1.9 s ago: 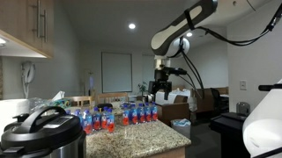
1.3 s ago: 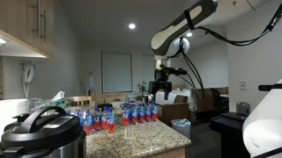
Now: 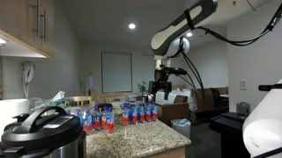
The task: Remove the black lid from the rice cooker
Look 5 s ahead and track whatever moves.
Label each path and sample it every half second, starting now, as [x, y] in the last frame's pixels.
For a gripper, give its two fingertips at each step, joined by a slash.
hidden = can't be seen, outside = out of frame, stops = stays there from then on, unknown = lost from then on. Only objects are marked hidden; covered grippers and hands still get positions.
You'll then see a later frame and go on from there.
gripper: [166, 100]/[154, 102] [166, 100]/[154, 102] [165, 100]/[153, 102] [141, 105]/[125, 105] [110, 93]/[89, 85] [109, 94]/[88, 86] [109, 94]/[88, 86] [87, 101]/[65, 91] [58, 112]/[32, 99] [43, 114]/[16, 100] [48, 117]/[22, 105]

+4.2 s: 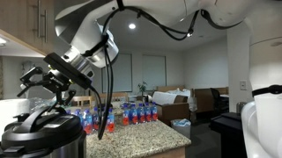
black cooker lid: [42, 131] [42, 131] [42, 131] [41, 131] [39, 132] [38, 133] [38, 134] [41, 130] [44, 121] [48, 113] [58, 106]
gripper: [49, 111]/[21, 97] [44, 118]/[17, 105] [48, 114]/[23, 103] [44, 119]/[20, 110] [38, 117]/[28, 112] [30, 118]/[27, 116] [27, 120]/[25, 119] [30, 117]/[28, 116] [38, 100]/[36, 99] [43, 96]/[41, 95] [55, 92]/[53, 91]

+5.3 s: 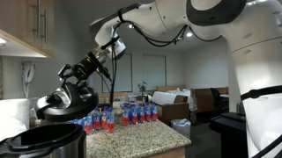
black cooker lid: [67, 103] [107, 101] [119, 110] [124, 120] [130, 128] [133, 132] [134, 134] stops
gripper: [61, 90]/[60, 89] [102, 90]/[101, 89] [118, 100]/[117, 99] [120, 111]/[119, 110] [127, 118]/[126, 117] [130, 123]/[129, 122] [131, 125]/[131, 124] [132, 126]/[130, 124] [136, 127]/[130, 119] [144, 120]/[136, 110] [159, 104]/[148, 97]

